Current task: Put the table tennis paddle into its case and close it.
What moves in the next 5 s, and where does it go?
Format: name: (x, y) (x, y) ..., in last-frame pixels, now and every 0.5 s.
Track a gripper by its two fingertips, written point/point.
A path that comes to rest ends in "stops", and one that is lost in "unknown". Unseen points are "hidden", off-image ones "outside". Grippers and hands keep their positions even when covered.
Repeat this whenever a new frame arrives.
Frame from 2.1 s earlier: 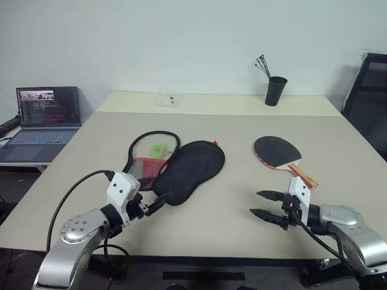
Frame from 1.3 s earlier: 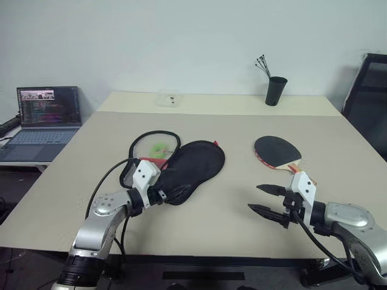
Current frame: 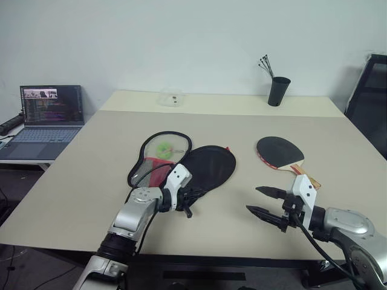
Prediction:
black and red paddle case: (181, 168) (195, 165) (199, 163) (200, 163) (200, 163) (197, 163) (200, 168) (204, 174) stops
green plush zipper charm: (164, 150) (171, 150) (174, 150) stops
left gripper: (203, 190)/(206, 193) (229, 176)/(231, 178) (231, 166)/(240, 176) (196, 165)/(207, 181) (166, 159)/(178, 175) (167, 155)/(180, 170) (176, 154)/(188, 170) (185, 154)/(196, 171) (186, 154)/(197, 172) stops
right gripper: (255, 188)/(246, 206) (267, 181)/(257, 198) (268, 181)/(257, 198) (262, 174)/(249, 185) (247, 171)/(231, 180) (227, 173)/(217, 181) (229, 183)/(226, 186) (239, 186)/(234, 191) (262, 169)/(245, 181) (291, 151)/(272, 163) (294, 157)/(277, 166)

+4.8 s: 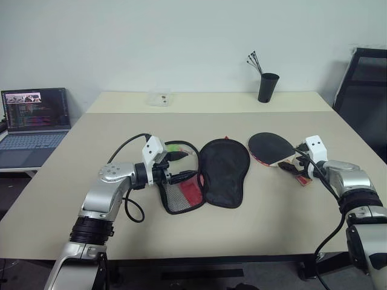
table tennis paddle: (276, 154) (276, 154) (253, 153) (231, 152) (217, 155) (220, 160) (223, 165) stops
left gripper: (189, 154)/(198, 172) (189, 153)/(198, 171) (186, 155)/(196, 172) (184, 157)/(194, 174) (183, 158)/(193, 175) (183, 158)/(193, 175) (183, 158)/(193, 175) (183, 158)/(193, 175) (183, 158)/(193, 175) (183, 158)/(193, 175) (165, 164)/(176, 180)
right gripper: (295, 155)/(278, 164) (291, 159)/(276, 170) (267, 163)/(256, 170) (242, 166)/(235, 171) (224, 170)/(220, 173) (226, 173)/(222, 176) (234, 172)/(221, 180) (248, 179)/(235, 188) (246, 191)/(236, 204) (234, 192)/(224, 206) (240, 186)/(232, 201)

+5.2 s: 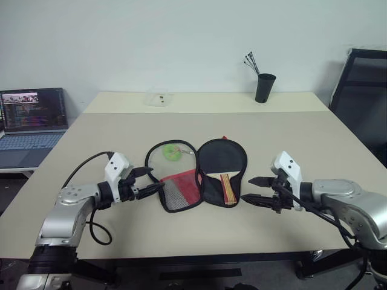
black and red paddle case: (200, 174) (200, 174) (213, 172) (224, 171) (224, 171) (224, 171) (220, 171) (215, 170) (200, 182) (199, 205) (201, 206)
table tennis paddle: (223, 166) (224, 166) (224, 166) (224, 166) (224, 166) (224, 166) (221, 166) (216, 166) (201, 176) (201, 196) (203, 197)
green plush zipper charm: (172, 152) (175, 152) (175, 152) (175, 152) (175, 152) (175, 152) (171, 152) (166, 153) (166, 153) (171, 159) (171, 159)
left gripper: (153, 169)/(165, 184) (149, 182)/(151, 184) (198, 162)/(199, 164) (221, 153)/(222, 155) (195, 159)/(197, 161) (188, 155)/(189, 157) (185, 161)/(186, 163) (180, 175)/(181, 176) (177, 190)/(178, 192) (174, 198)/(175, 200) (176, 197)/(177, 199)
right gripper: (248, 181)/(240, 197) (249, 166)/(241, 182) (258, 165)/(249, 180) (262, 165)/(251, 178) (256, 167)/(241, 175) (249, 171)/(233, 176) (239, 175)/(228, 179) (226, 176)/(223, 179) (213, 187)/(210, 189) (212, 211)/(209, 213) (218, 209)/(212, 213)

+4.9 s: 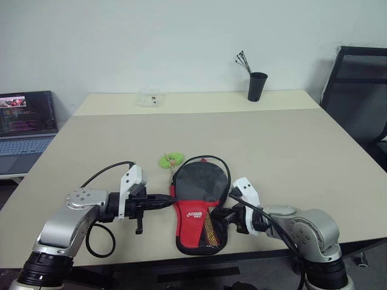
green plush zipper charm: (171, 159) (171, 159) (171, 159) (171, 159) (173, 159) (177, 153) (182, 147) (189, 143) (223, 149) (250, 159) (244, 171)
left gripper: (176, 199)/(177, 201) (175, 190)/(176, 192) (166, 166)/(168, 167) (160, 150)/(176, 161) (169, 154)/(182, 163) (174, 151)/(183, 157) (179, 147)/(184, 151) (187, 145)/(189, 147) (220, 149)/(222, 151) (246, 158)/(247, 161) (246, 153)/(252, 170)
right gripper: (214, 211)/(211, 213) (233, 200)/(215, 210) (217, 175)/(201, 190) (204, 175)/(187, 191) (203, 175)/(186, 189) (201, 178)/(186, 192) (200, 181)/(186, 195) (200, 184)/(186, 198) stops

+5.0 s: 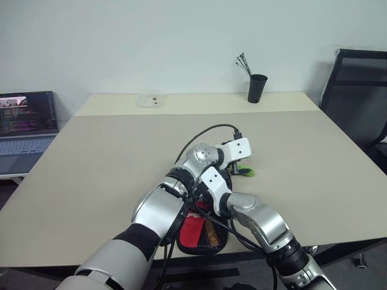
black and red paddle case: (201, 206) (201, 206) (201, 206) (201, 206) (201, 206) (204, 206) (207, 207) (210, 208) (212, 209) (214, 211) (216, 212)
table tennis paddle: (203, 197) (203, 197) (203, 197) (203, 197) (203, 197) (206, 197) (209, 198) (212, 200) (214, 201) (216, 202) (218, 203)
green plush zipper charm: (244, 171) (241, 173) (239, 173) (239, 173) (239, 173) (242, 174) (246, 182) (250, 203) (254, 225) (254, 246) (251, 266)
left gripper: (246, 153)/(252, 170) (215, 140)/(221, 160) (207, 163)/(211, 184) (214, 180)/(216, 203) (215, 181)/(216, 205) (220, 183)/(222, 206) (224, 184)/(226, 206) (226, 185)/(229, 208) (229, 186)/(232, 209) (231, 187)/(235, 209) (232, 188)/(237, 210)
right gripper: (198, 185)/(185, 199) (204, 167)/(188, 185) (237, 160)/(220, 176) (249, 158)/(233, 172) (250, 165)/(238, 180) (246, 173)/(242, 177) (251, 182)/(249, 185) (254, 204)/(252, 208) (258, 226)/(255, 232) (259, 249)/(255, 256) (258, 268)/(253, 277)

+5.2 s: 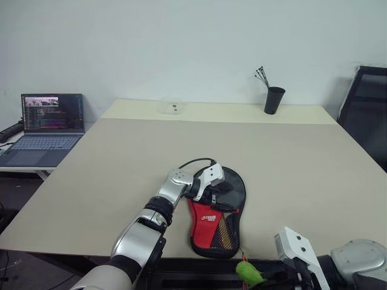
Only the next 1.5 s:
green plush zipper charm: (250, 274) (253, 271) (248, 267) (242, 268)
left gripper: (233, 188)/(238, 210) (233, 188)/(237, 211) (228, 189)/(232, 212) (180, 184)/(192, 203)
right gripper: (258, 276)/(253, 286) (256, 236)/(250, 254) (251, 189)/(245, 212) (245, 172)/(239, 189)

